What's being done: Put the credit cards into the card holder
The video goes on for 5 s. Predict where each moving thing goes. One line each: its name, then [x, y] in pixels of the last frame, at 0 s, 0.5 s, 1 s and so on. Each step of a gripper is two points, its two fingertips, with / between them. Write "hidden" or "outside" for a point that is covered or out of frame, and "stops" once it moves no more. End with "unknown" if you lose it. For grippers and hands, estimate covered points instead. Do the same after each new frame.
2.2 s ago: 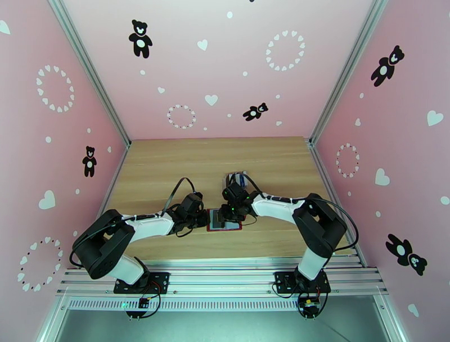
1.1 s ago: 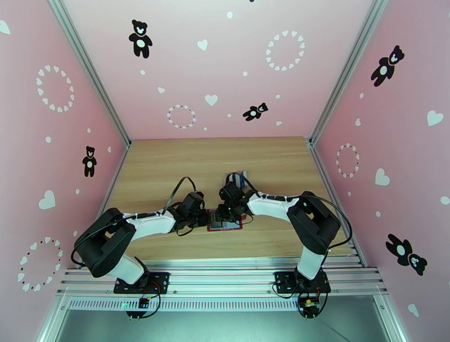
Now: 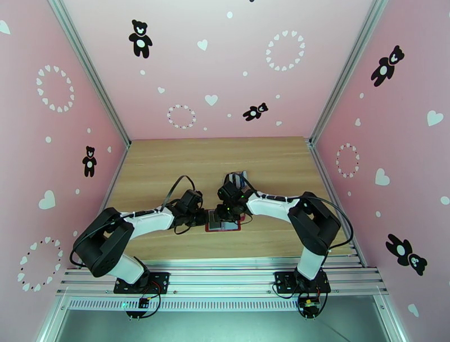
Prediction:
right gripper: [216, 220]/[215, 213] [219, 217]/[218, 210] [222, 213]/[222, 207] [225, 211]/[224, 205] [226, 212]/[225, 205] [224, 212]/[224, 206] [222, 213]/[221, 207] [220, 214]/[219, 208] [217, 215]/[216, 208] stops

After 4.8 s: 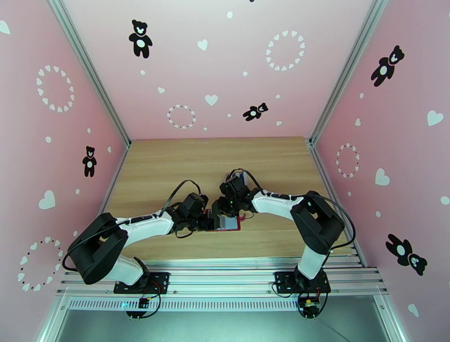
left gripper: [214, 227]/[214, 220] [214, 227]/[214, 220] [214, 227]/[214, 220] [210, 224]/[210, 216] [207, 221]/[207, 213] [203, 217]/[203, 209] [204, 213]/[204, 205] [211, 204]/[210, 196] [219, 192]/[218, 185] [225, 183]/[224, 176] [225, 184]/[224, 177]
right gripper: [214, 214]/[213, 207] [213, 213]/[212, 205] [219, 205]/[219, 198] [220, 207]/[220, 200] [219, 209]/[219, 202] [211, 214]/[210, 207] [211, 212]/[211, 205] [220, 205]/[220, 197] [231, 195]/[230, 187] [240, 187]/[239, 179] [239, 185]/[238, 178]

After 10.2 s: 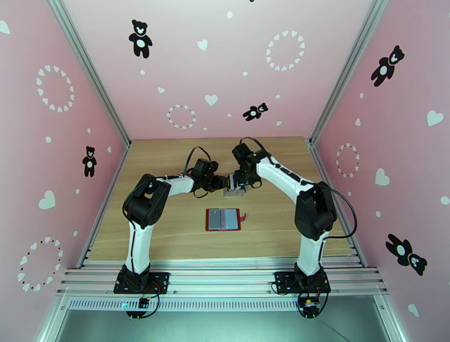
blue credit card: [243, 183] [244, 187] [244, 187] [242, 185] [241, 192] [236, 200] [230, 208] [226, 215] stops
left gripper: [227, 186]/[226, 179] [227, 186]/[226, 179] [227, 186]/[227, 179] [228, 187]/[227, 179] [228, 189]/[228, 182] [224, 200]/[223, 192] [219, 211]/[219, 203] [216, 220]/[216, 211] stops
right gripper: [238, 184]/[236, 177] [241, 191]/[239, 184] [242, 193]/[240, 185] [243, 192]/[243, 185] [243, 198]/[242, 191] [239, 205]/[238, 199] [235, 212]/[234, 207] [231, 218]/[230, 213] stops

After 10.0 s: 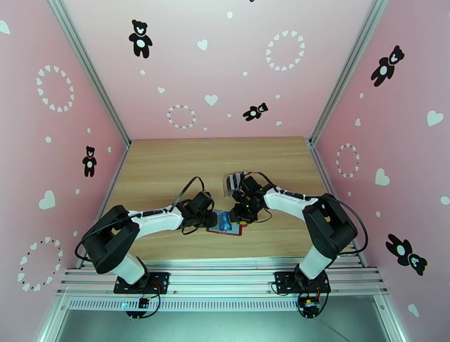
right gripper: [231, 222]/[230, 215] [230, 222]/[228, 214] [229, 222]/[227, 214] [228, 223]/[225, 215] [226, 224]/[224, 215] [227, 223]/[225, 215] [227, 224]/[225, 215] [225, 224]/[223, 215] [223, 223]/[221, 214] stops

